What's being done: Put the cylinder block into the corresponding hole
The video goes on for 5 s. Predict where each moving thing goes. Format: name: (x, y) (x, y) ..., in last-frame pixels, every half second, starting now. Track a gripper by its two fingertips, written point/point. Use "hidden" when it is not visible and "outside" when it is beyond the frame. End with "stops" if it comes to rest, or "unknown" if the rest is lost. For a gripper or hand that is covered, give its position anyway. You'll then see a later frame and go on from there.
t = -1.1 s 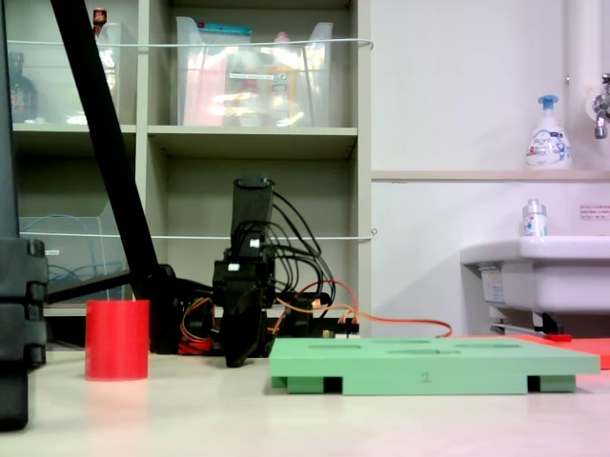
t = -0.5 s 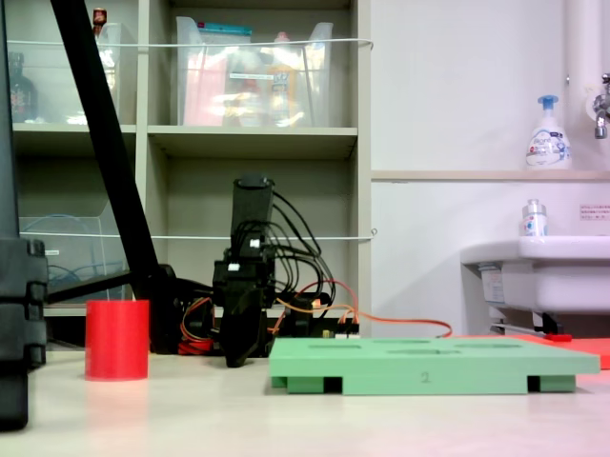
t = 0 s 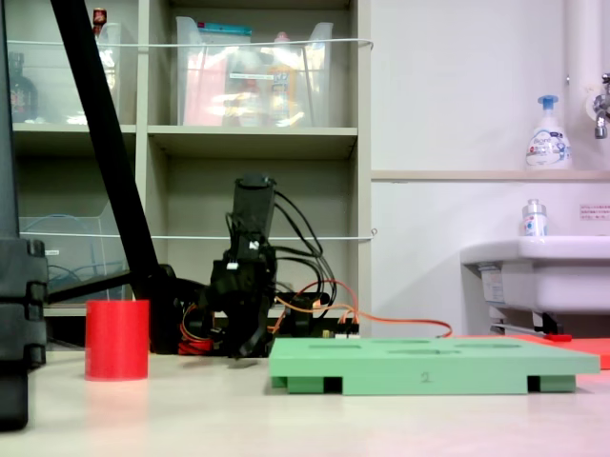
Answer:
red cylinder block: (117, 340) (117, 340) (117, 340) (117, 340) (117, 340) (125, 325) (134, 305) (189, 276) (316, 255) (381, 279) (396, 300)
gripper: (237, 397)/(235, 346) (226, 351)/(229, 287) (221, 371)/(225, 279) (195, 393)/(197, 291) (151, 419)/(151, 308) (123, 404)/(123, 326) (126, 399)/(126, 323) (193, 311)/(200, 235) (356, 311)/(362, 241) (408, 325)/(416, 259) (415, 350)/(429, 285)

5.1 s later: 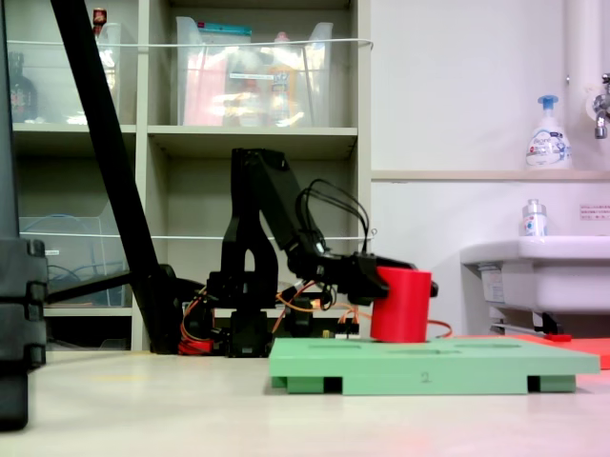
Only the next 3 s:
red cylinder block: (400, 306) (403, 321) (404, 334) stops
gripper: (415, 353)/(430, 289) (416, 380)/(436, 318) (393, 402)/(421, 326) (374, 338)/(391, 260) (266, 259)/(267, 196) (234, 395)/(227, 353) (236, 406)/(229, 368)

